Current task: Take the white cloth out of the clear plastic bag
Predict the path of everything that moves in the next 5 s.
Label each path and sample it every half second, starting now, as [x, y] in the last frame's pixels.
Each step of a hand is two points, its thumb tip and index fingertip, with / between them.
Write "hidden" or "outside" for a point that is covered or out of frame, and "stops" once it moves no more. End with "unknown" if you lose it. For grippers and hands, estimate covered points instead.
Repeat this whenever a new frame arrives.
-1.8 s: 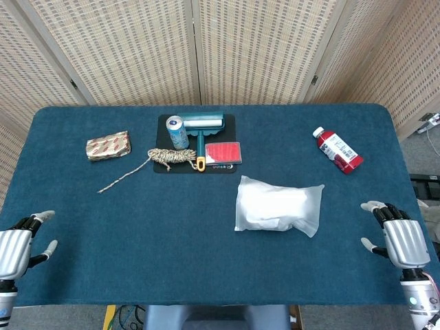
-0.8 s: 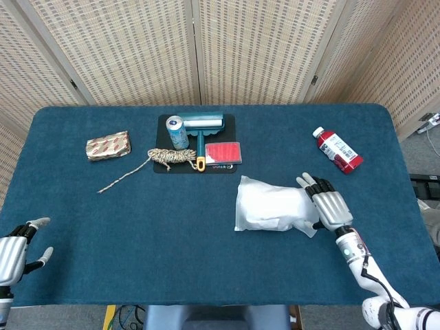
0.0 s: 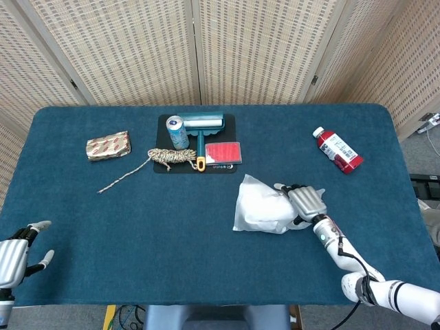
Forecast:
white cloth: [269, 208] [266, 203] [257, 202] [246, 205] [240, 206] [233, 206] [228, 203] [223, 201] [215, 200] [210, 198] [206, 197]
clear plastic bag: [274, 206] [271, 202] [263, 201] [253, 203] [247, 204] [239, 204] [235, 202] [230, 199] [222, 198] [216, 196] [212, 195]
left robot hand: [52, 252]/[50, 223] [57, 248]/[55, 220] [69, 236]/[69, 208] [95, 219]/[97, 190] [124, 211]/[127, 181] [141, 214]/[147, 178] [149, 217]/[156, 179] [156, 219]/[164, 180] [165, 218]/[173, 180] [169, 218]/[177, 180] [171, 219]/[178, 180]
right robot hand: [291, 224]/[276, 186] [287, 216]/[276, 191] [282, 214]/[269, 189] [277, 214]/[260, 190] [274, 213]/[255, 190] [269, 212]/[249, 190] [264, 209]/[245, 187] [260, 207]/[240, 184] [252, 204]/[232, 182] [247, 203]/[225, 181] [243, 201]/[221, 179]

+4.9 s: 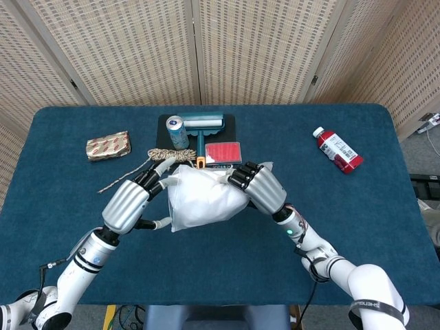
white cloth: [207, 197] [204, 197] [202, 199] [203, 199] [203, 199] [202, 196] [198, 196] [189, 204] [181, 212] [178, 214] [177, 214]
clear plastic bag: [213, 195] [210, 195] [208, 197] [208, 197] [209, 197] [211, 195] [211, 195] [203, 202] [197, 209] stops
left robot hand: [171, 219]/[178, 180] [173, 220]/[177, 179] [172, 222]/[177, 181] [173, 222]/[177, 183] [173, 219]/[178, 185] [170, 214]/[175, 186] [165, 212]/[168, 186] [160, 218]/[163, 193] [157, 224]/[161, 201] [155, 226]/[158, 204] [153, 225]/[157, 203]
right robot hand: [243, 201]/[222, 179] [241, 201]/[219, 179] [239, 203]/[216, 181] [239, 203]/[217, 181] [240, 203]/[218, 181] [242, 202]/[221, 181] [244, 204]/[221, 173] [244, 205]/[224, 165] [249, 201]/[234, 166] [258, 196]/[242, 166] [251, 192]/[234, 166]

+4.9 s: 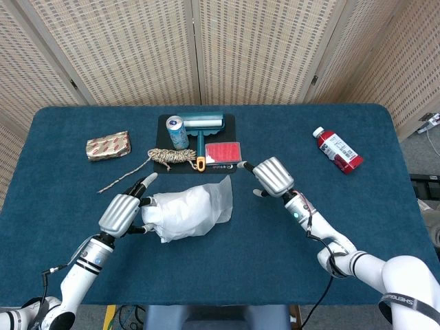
white cloth: [177, 214] [175, 213] [175, 213] [172, 212] [168, 211] [161, 211] [155, 214] [151, 217] [150, 214] stops
clear plastic bag: [195, 210] [192, 210] [192, 210] [190, 209] [187, 209] [206, 205] [235, 202] [263, 201] [268, 204] stops
left robot hand: [154, 225]/[157, 204] [151, 225]/[155, 203] [151, 225]/[154, 203] [147, 225]/[151, 203] [144, 224]/[146, 202] [132, 225]/[135, 203] [121, 225]/[124, 204] [115, 224]/[118, 203] [113, 223]/[115, 192] [98, 230]/[96, 182] [63, 237]/[58, 189]
right robot hand: [254, 191]/[238, 165] [238, 195]/[219, 171] [230, 198]/[213, 174] [224, 194]/[214, 178] [223, 192]/[215, 181] [247, 190]/[238, 178] [276, 191]/[268, 177] [305, 196]/[297, 181] [316, 204]/[302, 162] [335, 205]/[324, 160] [368, 230]/[365, 183]

